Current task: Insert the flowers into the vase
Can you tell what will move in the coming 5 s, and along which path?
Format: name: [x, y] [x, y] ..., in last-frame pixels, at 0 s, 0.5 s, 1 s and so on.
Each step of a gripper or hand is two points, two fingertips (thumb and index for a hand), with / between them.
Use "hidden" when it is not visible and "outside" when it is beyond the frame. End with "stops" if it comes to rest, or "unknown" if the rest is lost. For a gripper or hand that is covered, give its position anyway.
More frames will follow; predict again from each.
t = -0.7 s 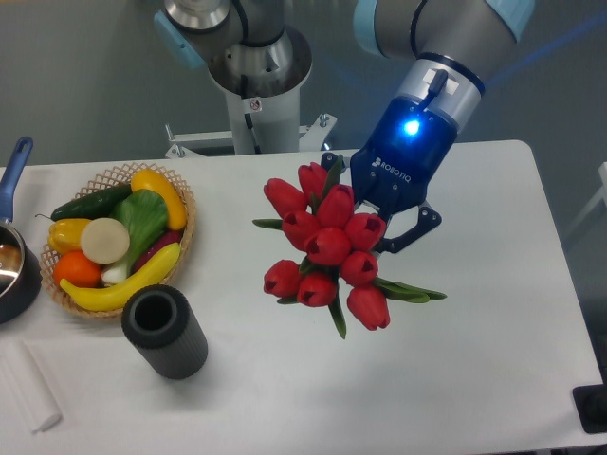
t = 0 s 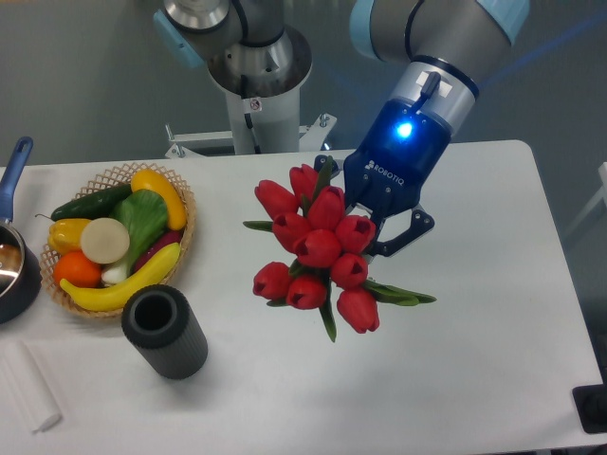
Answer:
red tulip bouquet: [322, 253] [278, 260] [235, 268] [189, 252] [138, 244] [110, 231] [108, 240] [111, 252] [115, 263] [120, 274] [125, 286]
gripper: [341, 280]/[311, 261] [324, 299]/[293, 277] [255, 311]/[228, 285] [211, 287]/[189, 256] [150, 285]/[130, 251] [121, 270]/[104, 233] [117, 284]/[103, 247] [118, 284]/[105, 249] [124, 299]/[111, 266] [131, 306]/[118, 275] [138, 315]/[125, 285]

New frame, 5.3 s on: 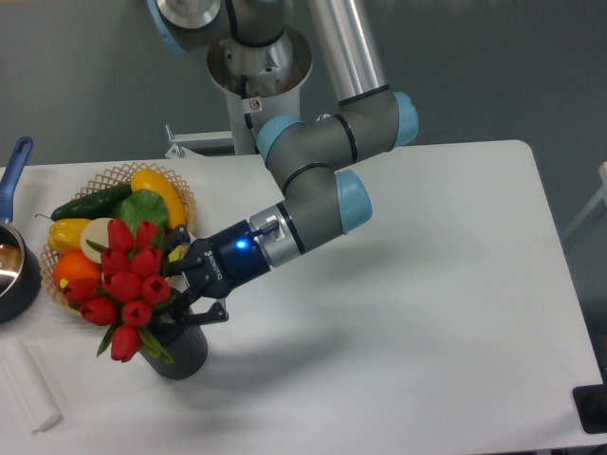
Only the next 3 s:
red tulip bouquet: [128, 292] [137, 303] [130, 314] [131, 313] [131, 313] [131, 313] [127, 307]
human hand: outside outside outside outside outside [138, 382]/[221, 336] [145, 362]/[201, 321]
gripper: [143, 322]/[130, 290] [156, 334]/[133, 279] [164, 339]/[140, 283] [182, 344]/[157, 290] [257, 324]/[226, 280] [351, 262]/[305, 231] [414, 212]/[364, 184]

